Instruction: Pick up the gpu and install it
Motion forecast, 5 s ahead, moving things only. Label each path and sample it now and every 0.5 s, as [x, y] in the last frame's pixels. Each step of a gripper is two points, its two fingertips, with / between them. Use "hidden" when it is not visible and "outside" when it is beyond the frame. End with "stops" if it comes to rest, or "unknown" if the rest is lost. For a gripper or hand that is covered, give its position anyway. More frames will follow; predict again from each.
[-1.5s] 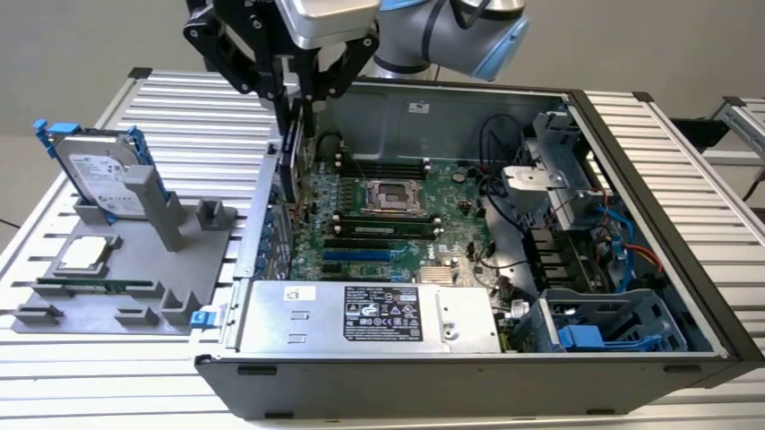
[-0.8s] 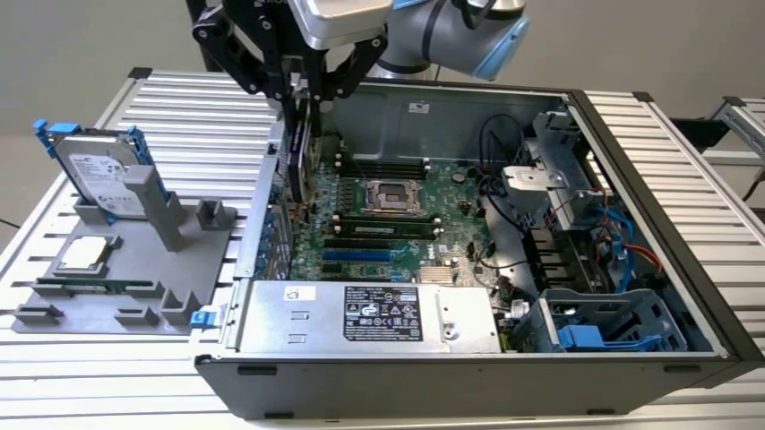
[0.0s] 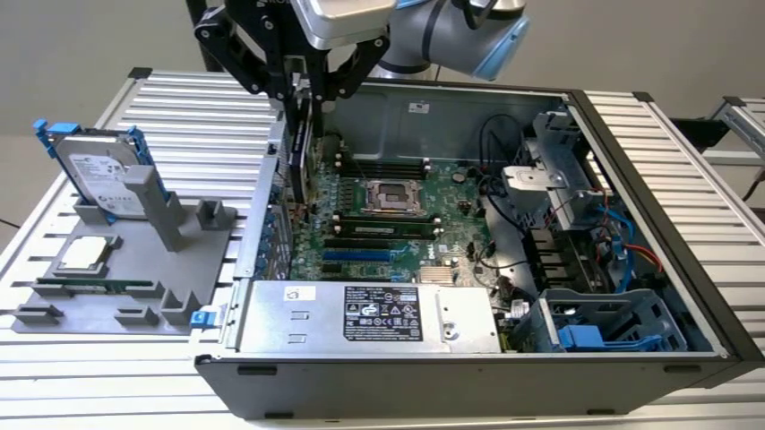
black graphics card: [302, 143] [306, 143] [309, 143] [313, 143] [316, 143] [319, 143] [323, 143] [326, 143] [329, 143] [332, 143] [336, 143]
gripper: [311, 128]/[311, 128] [312, 128]/[312, 128] [315, 128]/[315, 128] [321, 128]/[321, 128] [325, 128]/[325, 128] [328, 128]/[328, 128] [331, 128]/[331, 128] [334, 128]/[334, 128] [336, 129]/[336, 129] [340, 129]/[340, 129] [343, 129]/[343, 129]

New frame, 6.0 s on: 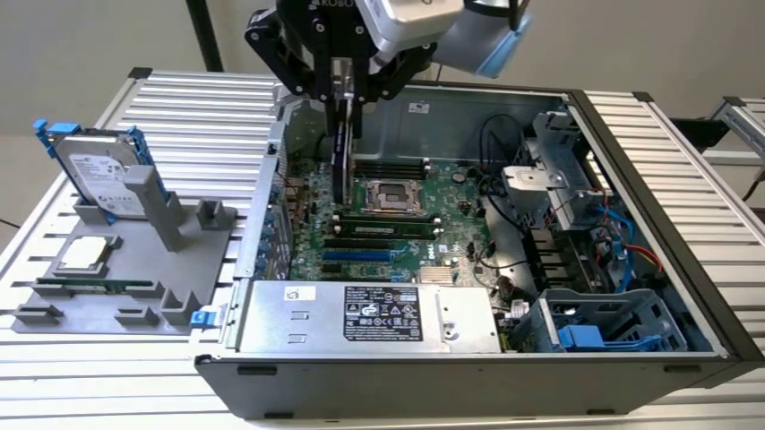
black graphics card: [343, 142] [347, 141] [352, 140] [356, 140] [359, 140] [361, 140] [364, 140] [368, 140] [373, 140] [378, 140] [383, 140]
gripper: [349, 129]/[349, 129] [354, 129]/[354, 129] [358, 129]/[358, 129] [361, 129]/[361, 129] [364, 129]/[364, 129] [366, 129]/[366, 129] [369, 129]/[369, 129] [372, 129]/[372, 129] [376, 130]/[376, 130] [381, 130]/[381, 130] [386, 130]/[386, 130]

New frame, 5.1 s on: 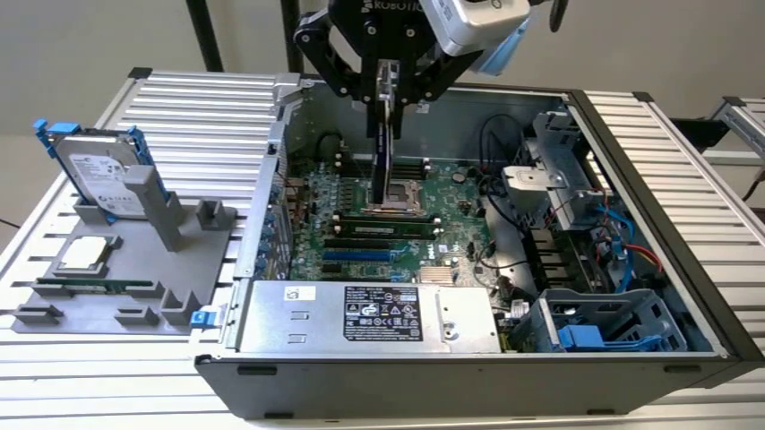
black graphics card: [384, 140] [389, 140] [394, 140] [400, 140] [406, 140] stops
gripper: [387, 130]/[387, 130] [393, 130]/[393, 130] [399, 130]/[399, 130] [404, 130]/[404, 130] stops

